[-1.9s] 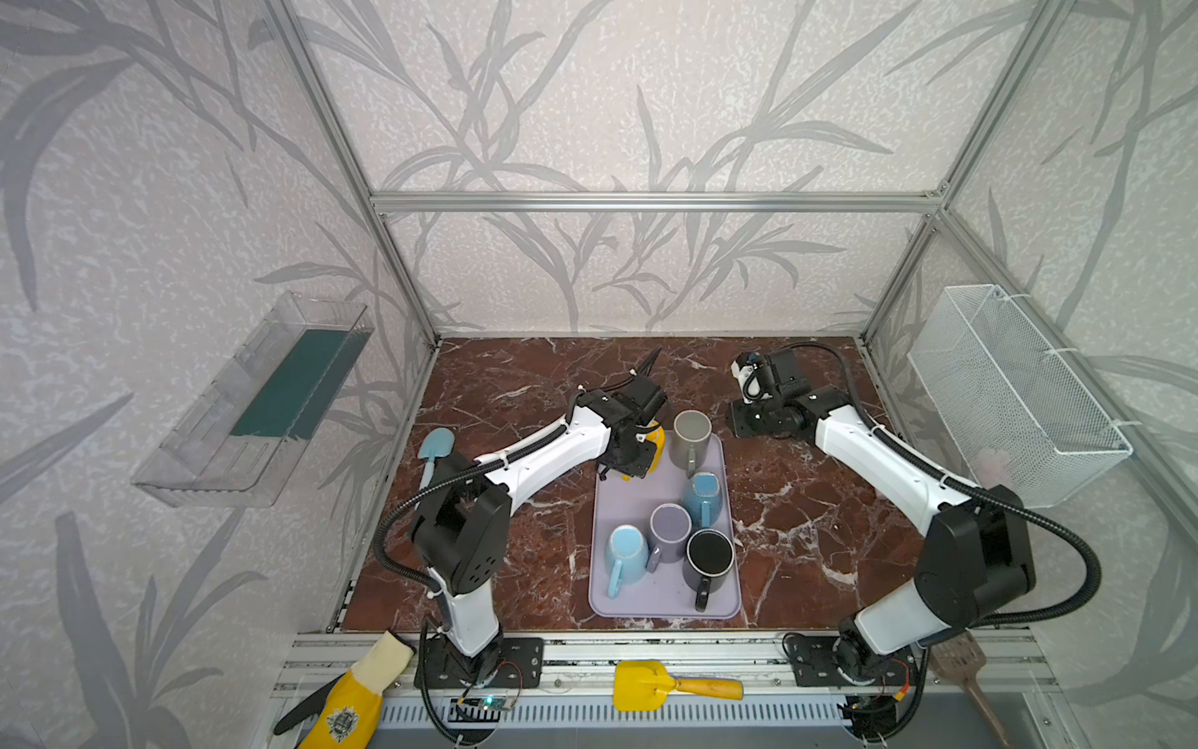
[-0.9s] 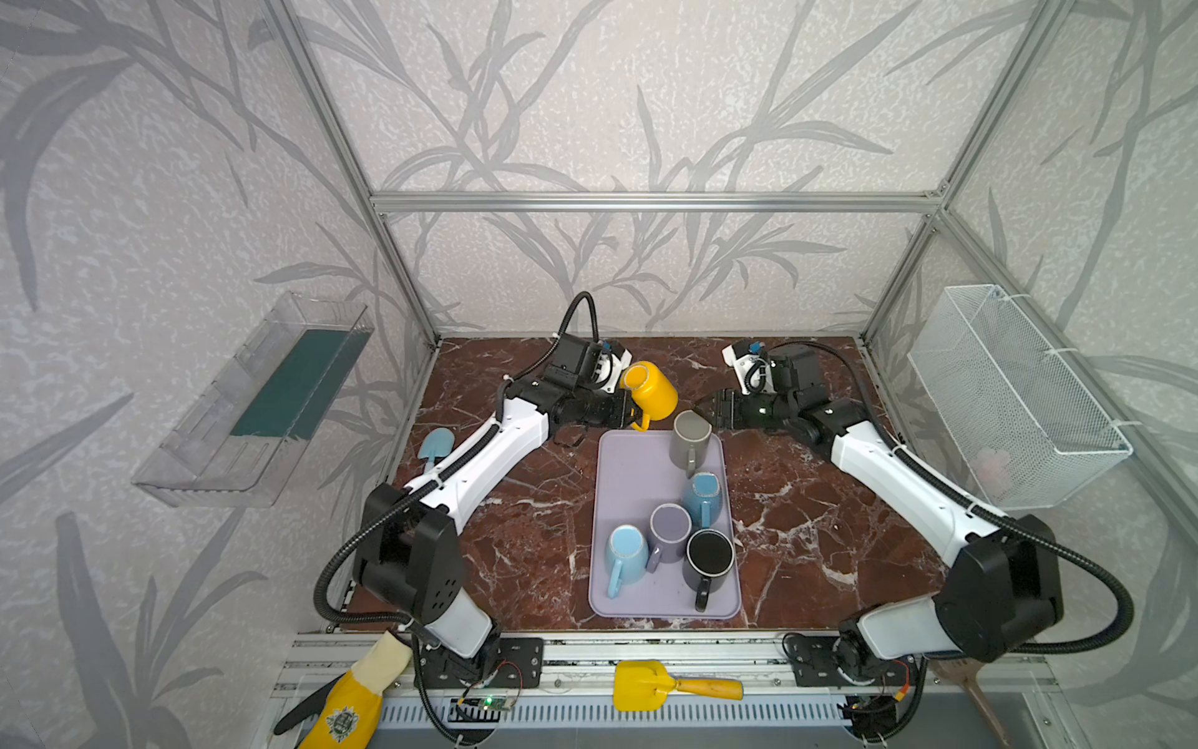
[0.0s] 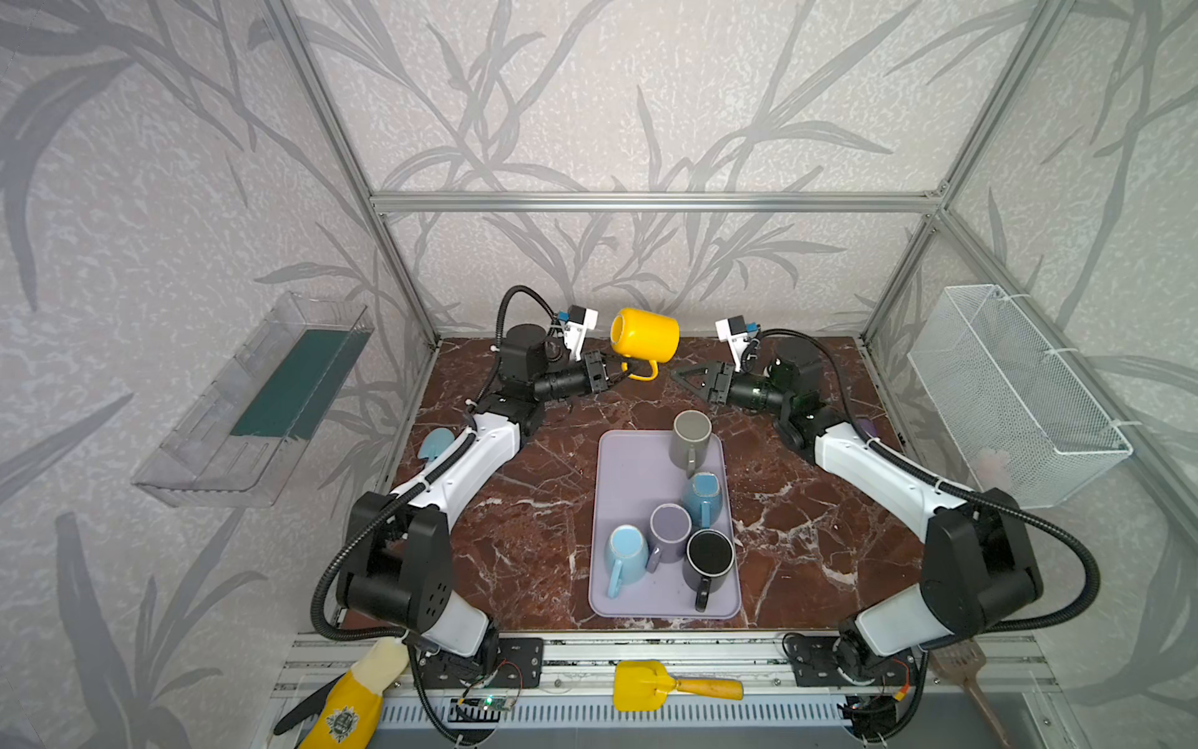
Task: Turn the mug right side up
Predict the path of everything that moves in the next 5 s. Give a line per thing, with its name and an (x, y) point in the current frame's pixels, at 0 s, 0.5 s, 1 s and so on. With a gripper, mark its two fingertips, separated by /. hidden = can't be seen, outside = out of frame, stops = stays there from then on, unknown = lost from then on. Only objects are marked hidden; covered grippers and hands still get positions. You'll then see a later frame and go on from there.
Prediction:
yellow mug: (644, 339) (650, 326) (650, 326) (651, 324) (648, 325) (648, 330) (649, 339) (657, 347) (675, 358) (700, 367) (725, 366)
robot's left gripper: (635, 364)/(637, 363) (638, 354)/(639, 353) (640, 354)/(641, 354) (643, 353)/(643, 353) (644, 352)/(644, 351) (644, 357)/(645, 355) (634, 371)/(641, 369) (624, 387)/(635, 385) (626, 394)/(639, 394) (634, 397)/(647, 398) (641, 401)/(654, 404)
robot's right gripper: (671, 373)/(676, 377) (666, 363)/(667, 367) (662, 353)/(662, 356) (653, 355)/(653, 356) (652, 355)/(652, 356) (654, 358)/(654, 360) (658, 365)/(658, 367) (666, 370)/(667, 372) (679, 388)/(683, 389) (704, 392)/(710, 393) (733, 388)/(740, 388)

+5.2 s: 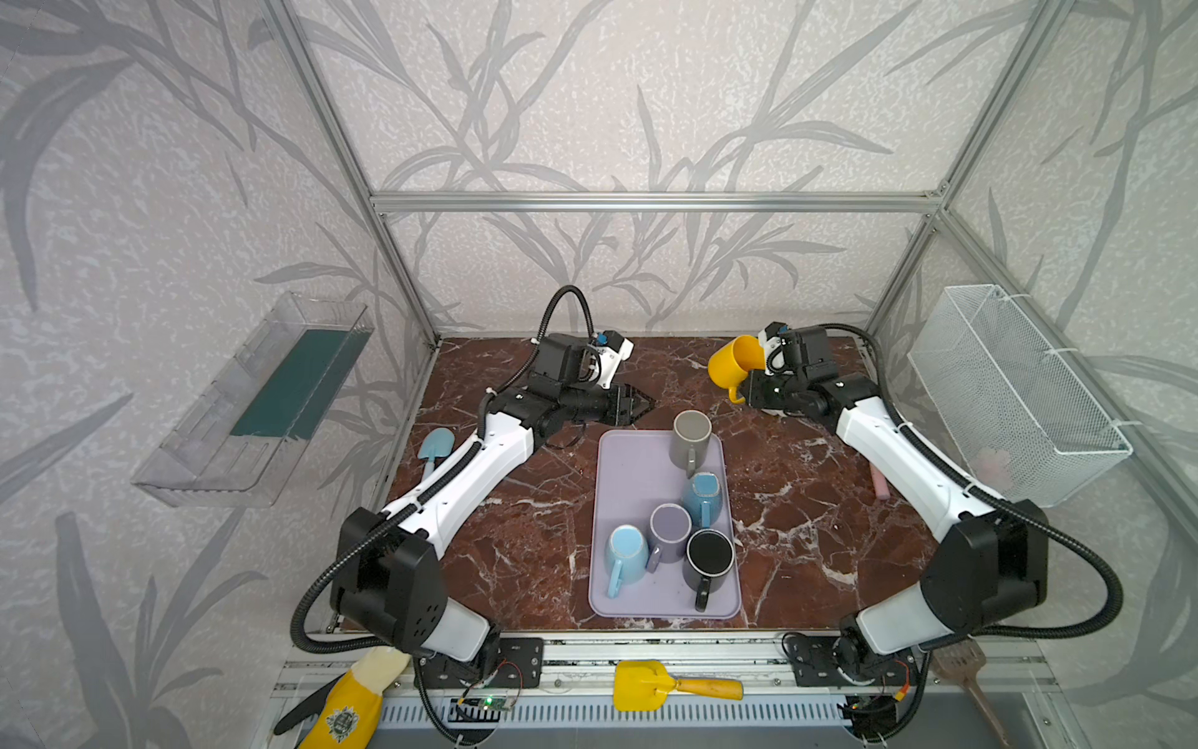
yellow mug: (736, 365) (737, 373) (737, 380) stops

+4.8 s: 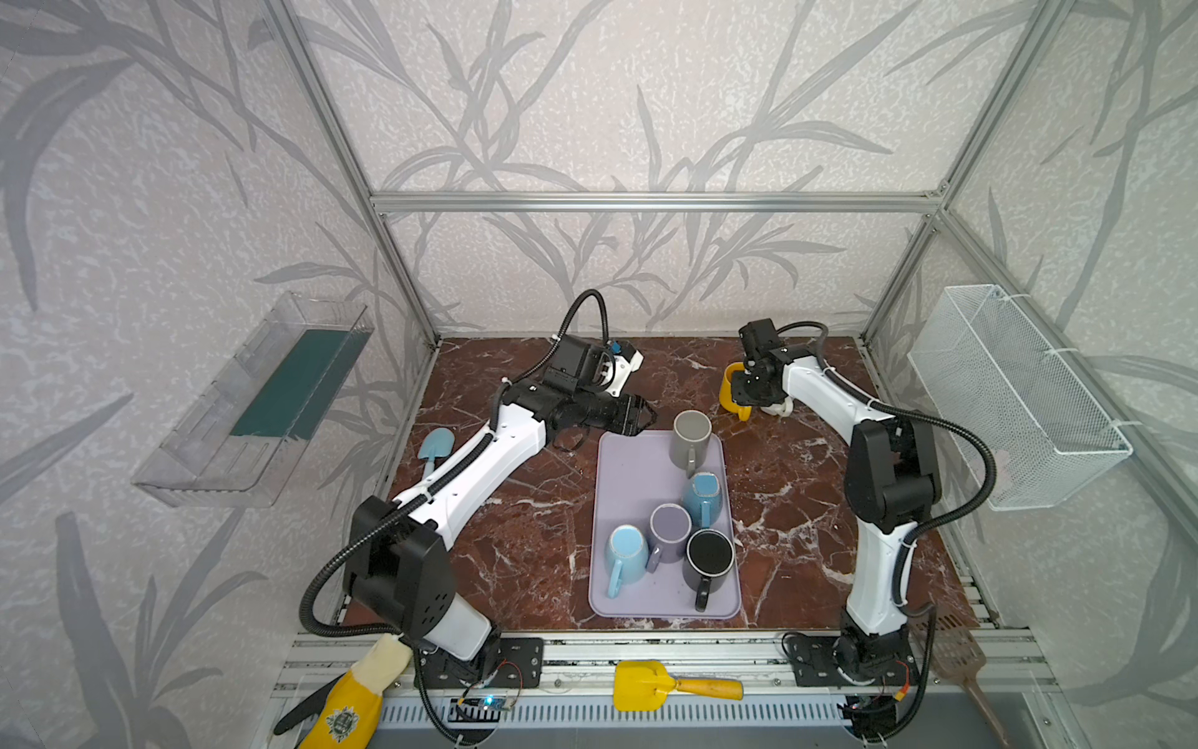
robot's left gripper: (638, 414)/(657, 419) (634, 426)/(655, 431) (644, 449)/(665, 453) (662, 457)/(683, 460) (675, 454)/(696, 456) (679, 455)/(699, 457) (681, 450)/(701, 452) (672, 449)/(691, 452) stops

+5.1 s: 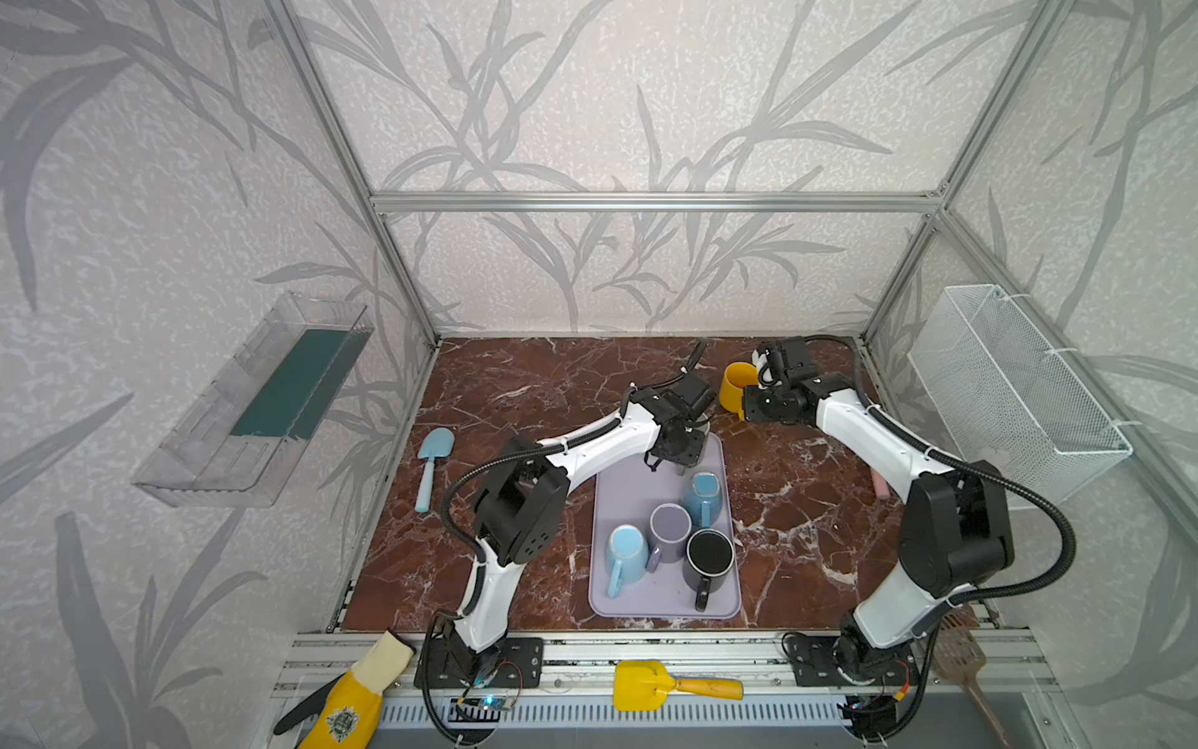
grey mug: (691, 440) (691, 440) (691, 440) (688, 437) (686, 434) (674, 421) (654, 403) (635, 384) (631, 367) (632, 357) (636, 347)
robot's left gripper: (673, 450)/(689, 455) (671, 450)/(683, 455) (672, 451)/(683, 455) (675, 453)/(680, 455) (673, 451)/(677, 453) (648, 442)/(653, 443) (644, 429)/(648, 429) (625, 398)/(627, 396) (623, 378)/(625, 376) (624, 374)/(626, 372) (628, 365)/(629, 364)
robot's right gripper: (747, 406)/(752, 407) (747, 406)/(752, 406) (748, 406)/(753, 406) (748, 406)/(753, 406) (750, 404)/(754, 404) (740, 408)/(744, 409) (716, 408)/(719, 409) (700, 397)/(703, 398) (682, 394)/(687, 396) (670, 385)/(676, 389) (656, 382)/(659, 386)

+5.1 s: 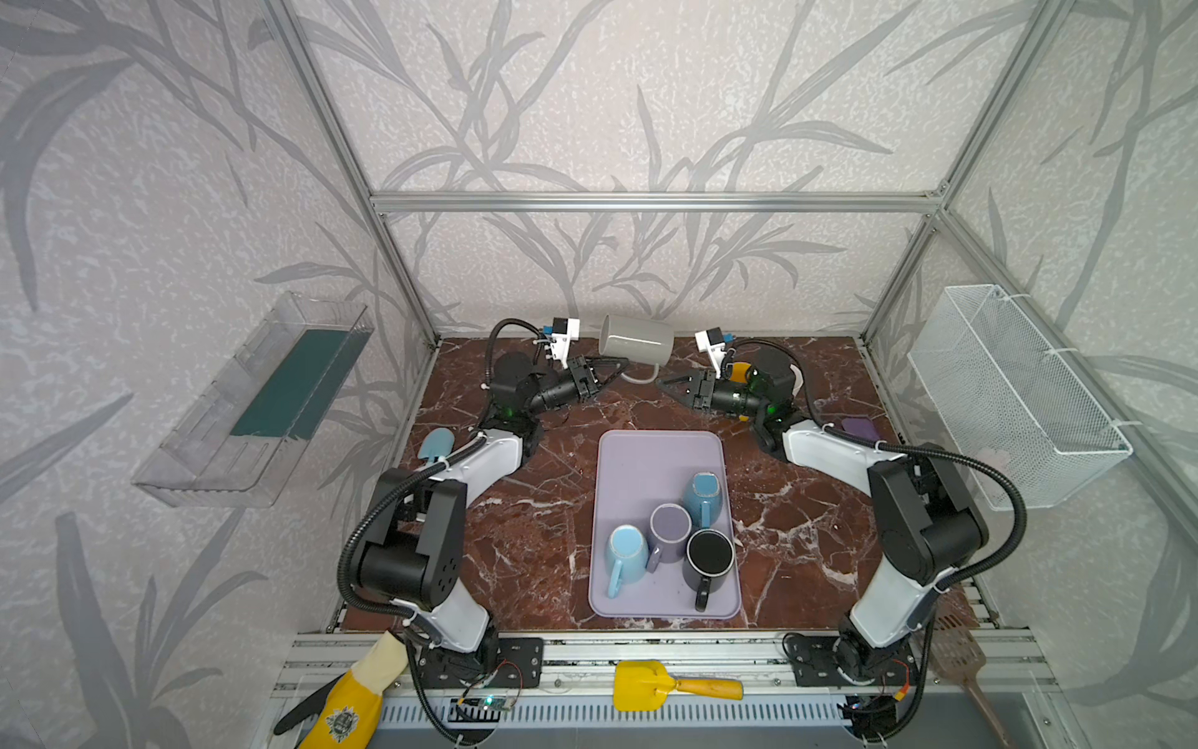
robot's left gripper: (628, 364)/(628, 363) (629, 367)/(629, 366) (629, 366)/(629, 364) (630, 365)/(630, 364) (629, 363)/(630, 362) (629, 367)/(631, 365) (630, 381)/(633, 378) (631, 388)/(633, 387) (636, 389)/(637, 388) (640, 389)/(642, 388) (639, 398)/(648, 395)

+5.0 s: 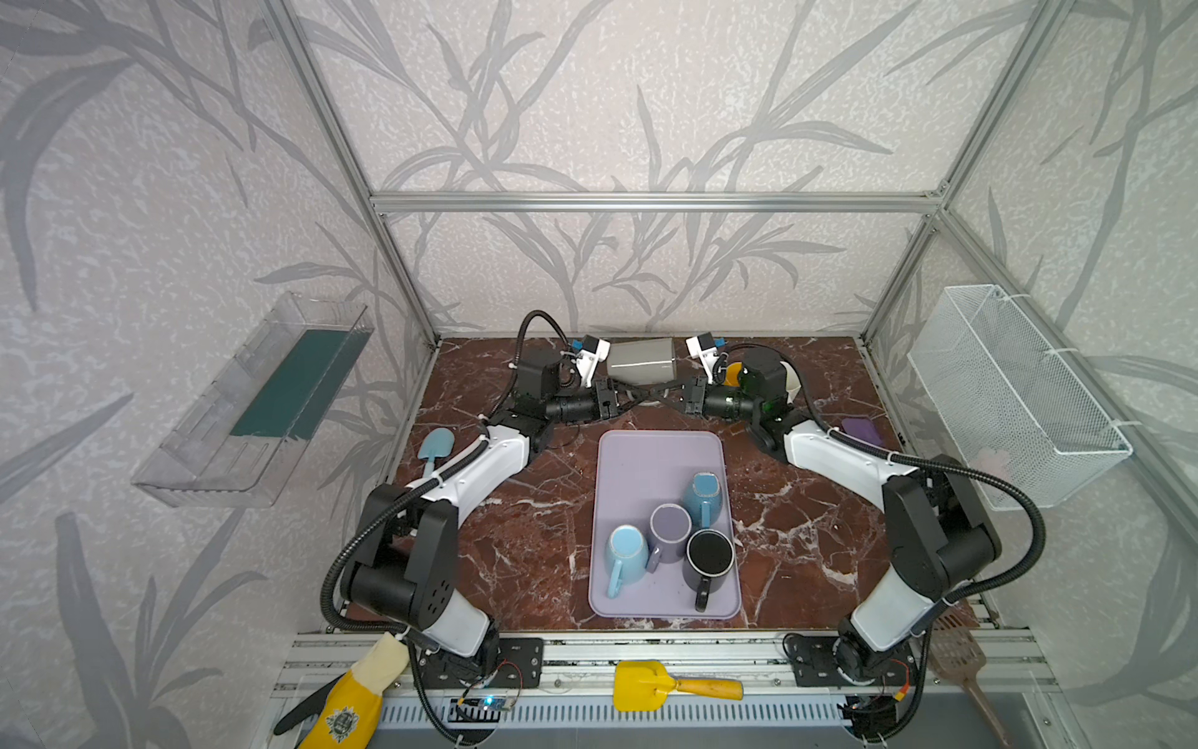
grey mug: (642, 365) (650, 374) (668, 384) (681, 383) (693, 381) (704, 378) (703, 382) (702, 386) stops
robot's left gripper: (639, 398)/(648, 395) (630, 404)/(643, 402) (628, 417)/(644, 416) (630, 421)/(647, 422) (631, 424)/(648, 425) (633, 426)/(650, 427) stops
robot's right gripper: (651, 391)/(652, 393) (657, 401)/(660, 402) (672, 408)/(676, 409) (690, 401)/(695, 401) (701, 400)/(707, 400) (707, 394)/(713, 394) (702, 396)/(708, 396) stops

